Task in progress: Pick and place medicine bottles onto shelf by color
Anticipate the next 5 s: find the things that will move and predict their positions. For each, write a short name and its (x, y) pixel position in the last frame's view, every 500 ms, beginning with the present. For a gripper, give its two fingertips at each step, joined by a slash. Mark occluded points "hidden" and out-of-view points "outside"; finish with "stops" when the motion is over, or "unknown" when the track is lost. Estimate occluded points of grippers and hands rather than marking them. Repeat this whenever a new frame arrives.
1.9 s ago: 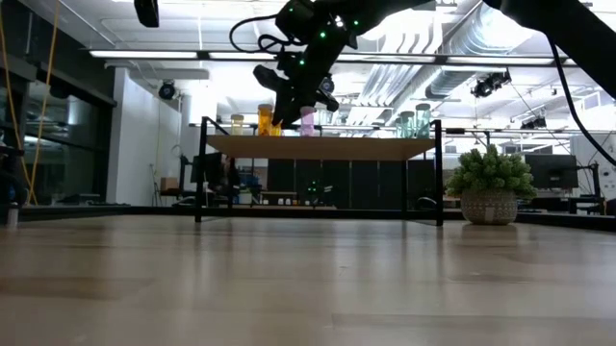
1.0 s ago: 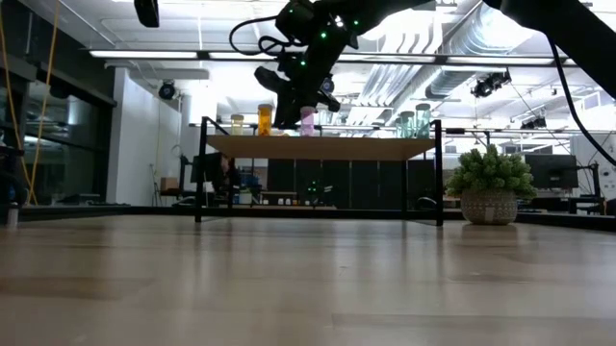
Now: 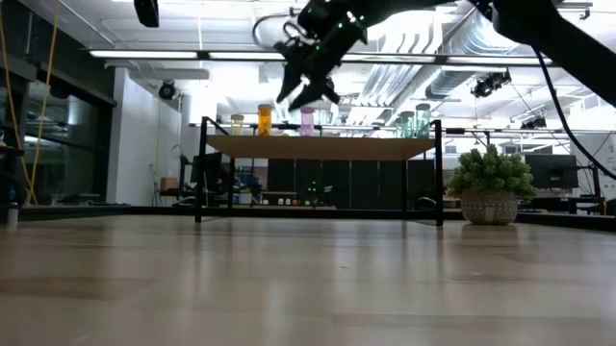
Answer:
orange medicine bottle: hidden hidden hidden hidden hidden (290, 136) (286, 108) (262, 69) (219, 7) hidden hidden
robot's left gripper: outside outside outside outside outside outside outside (204, 1)/outside outside outside outside
robot's right gripper: (277, 102)/(287, 110) (277, 124)/(288, 130) (275, 134)/(286, 139) (283, 138)/(294, 142) (286, 143)/(294, 145) (284, 141)/(291, 143) (285, 110)/(291, 114) (271, 69)/(275, 75) (223, 6)/(227, 16) outside outside

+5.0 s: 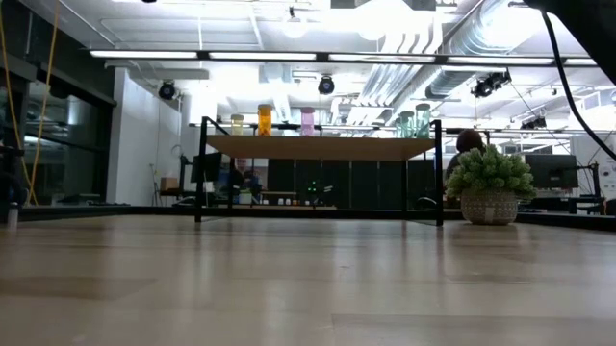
orange medicine bottle: hidden hidden hidden hidden hidden hidden (256, 37) (269, 96) (267, 106) (265, 89) (261, 48)
robot's left gripper: outside outside outside outside outside outside (260, 30)/(267, 25) (271, 90)/(279, 88) (267, 106)/(275, 105) (265, 86)/(273, 84) (268, 37)/(274, 30)

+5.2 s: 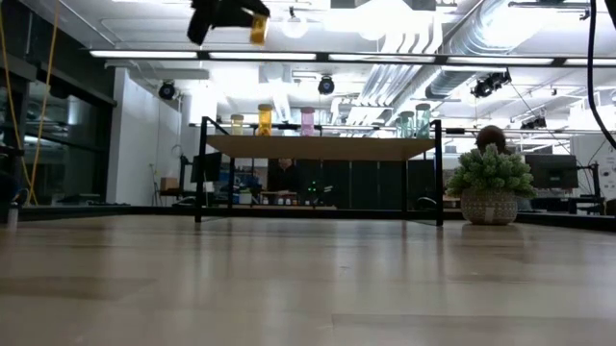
orange medicine bottle: (259, 29) (256, 70) (264, 100) (263, 112) (262, 117) stops
robot's left gripper: (264, 24)/(269, 15) (257, 53)/(263, 47) (258, 87)/(266, 84) (263, 99)/(271, 96) (263, 103)/(271, 100) (263, 106)/(271, 104) (265, 109)/(272, 106) (264, 110)/(271, 107) (264, 109)/(271, 107) (260, 111)/(275, 107) (260, 92)/(275, 87)

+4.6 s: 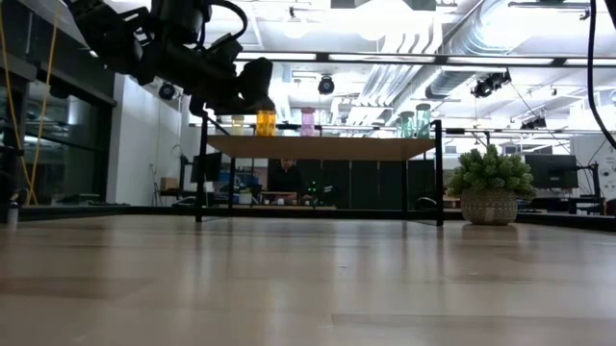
robot's left gripper: (260, 110)/(275, 106) (258, 85)/(273, 79) (232, 18)/(244, 4) outside outside outside (221, 3)/outside (282, 72)/(293, 65) (271, 111)/(289, 104) (271, 126)/(290, 119) (267, 140)/(286, 135)
robot's right gripper: outside outside outside (277, 43)/(297, 63) (276, 113)/(297, 128) (266, 108)/(283, 121) (309, 38)/(320, 46) (352, 12)/(354, 13) (351, 18)/(351, 18) (347, 13)/(347, 13) (346, 11)/(346, 11)

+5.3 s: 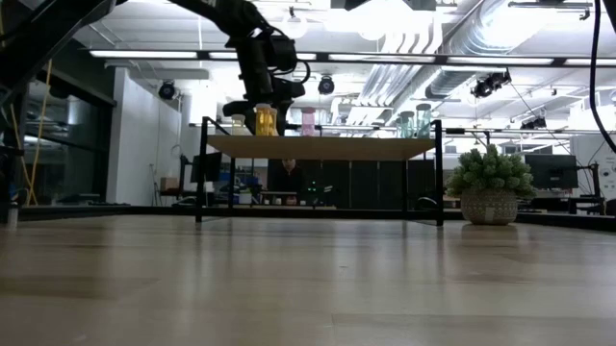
robot's left gripper: (263, 141)/(282, 136) (261, 141)/(281, 135) (259, 142)/(279, 135) (263, 142)/(283, 135) (265, 142)/(282, 136) (269, 140)/(281, 136) (275, 139)/(283, 136) (278, 138)/(284, 136) (280, 136)/(287, 133) (275, 138)/(291, 131) (275, 139)/(294, 132)

